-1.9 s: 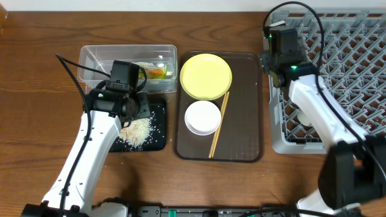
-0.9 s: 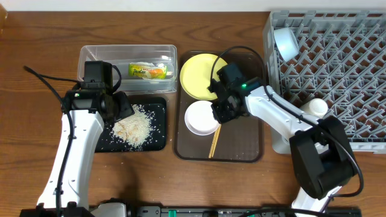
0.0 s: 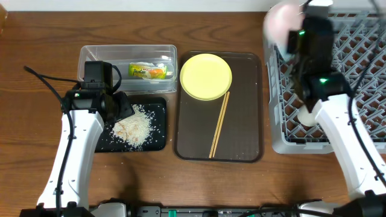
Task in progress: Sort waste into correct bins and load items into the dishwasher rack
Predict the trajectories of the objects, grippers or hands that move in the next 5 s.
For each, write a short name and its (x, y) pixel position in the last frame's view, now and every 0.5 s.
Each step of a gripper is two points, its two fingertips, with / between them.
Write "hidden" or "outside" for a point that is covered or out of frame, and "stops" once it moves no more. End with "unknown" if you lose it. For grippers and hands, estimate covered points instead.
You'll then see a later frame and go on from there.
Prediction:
pale pink bowl: (285, 25) (350, 6) (344, 19) (337, 29) (326, 37) (323, 44) stops
robot's right gripper: (320, 20)/(320, 20) (376, 6)/(376, 6) (357, 25)/(357, 25) (345, 27)/(345, 27) (325, 38)/(335, 37) (303, 49)/(328, 47) (249, 78)/(267, 75) (220, 115)/(235, 114) (219, 123)/(234, 122) (222, 122)/(237, 122) (222, 125)/(237, 125)

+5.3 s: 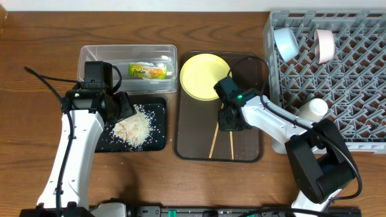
wooden chopstick: (231, 127) (244, 118) (272, 100) (294, 85) hidden hidden hidden hidden hidden hidden hidden
wooden chopstick: (218, 125) (218, 125) (218, 125) (218, 125) (218, 125) (218, 125) (218, 125) (230, 122) (241, 94) (212, 84) (201, 94)
robot's right gripper: (229, 126)/(231, 126) (238, 119)/(238, 119) (283, 93)/(283, 93) (289, 87)/(289, 87) (274, 82)/(286, 81) (224, 99)/(237, 96) (215, 126)/(224, 125) (231, 119)/(231, 119) (274, 84)/(274, 84) (280, 87)/(280, 87) (280, 85)/(280, 85)

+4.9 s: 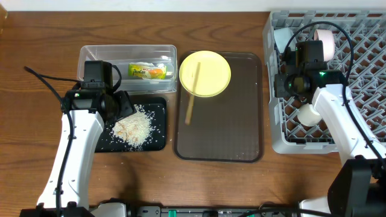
wooden chopstick: (193, 93) (209, 94) (198, 90) (191, 88) (192, 88) (192, 87) (187, 79) (234, 75) (280, 72) (288, 82) (286, 94)
robot's right gripper: (281, 85)/(281, 85) (261, 85)/(270, 84) (218, 94)/(232, 93) (195, 105)/(209, 105) (189, 102)/(203, 104) (185, 103)/(198, 104) (186, 104)/(186, 104) (221, 94)/(221, 94) (287, 96)/(287, 96) (285, 98)/(290, 97) (282, 96)/(292, 95)

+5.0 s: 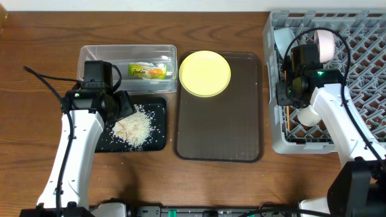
yellow plate: (204, 74) (204, 74) (204, 74) (213, 70) (230, 64) (250, 60) (291, 65) (326, 70) (317, 73) (311, 75) (310, 76)
robot's left gripper: (110, 118)/(128, 108) (110, 118)/(128, 108) (109, 118)/(128, 108) (110, 118)/(128, 108) (110, 118)/(128, 108) (110, 118)/(128, 108) (109, 118)/(128, 108) (110, 118)/(128, 108) (109, 118)/(128, 108) (120, 107)/(141, 101) (119, 125)/(144, 119)
robot's right gripper: (282, 96)/(292, 95) (255, 67)/(268, 65) (228, 74)/(239, 73) (229, 83)/(234, 84) (235, 88)/(235, 88) (293, 52)/(293, 52) (358, 52)/(358, 52) (351, 63)/(351, 63) (314, 64)/(335, 63) (284, 63)/(307, 63) (275, 91)/(305, 93)

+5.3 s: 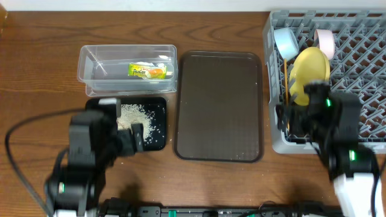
robot's left gripper: (112, 130)/(141, 126) (110, 138)/(140, 134) (110, 138)/(140, 134) (110, 138)/(140, 134) (110, 138)/(140, 134) (110, 138)/(140, 134) (110, 138)/(140, 134) (108, 138)/(138, 135) (110, 131)/(139, 129) (109, 125)/(138, 123) (109, 125)/(138, 123)
robot's right gripper: (278, 106)/(309, 106) (284, 125)/(318, 125) (282, 135)/(315, 135) (287, 124)/(322, 123) (283, 122)/(316, 120) stops

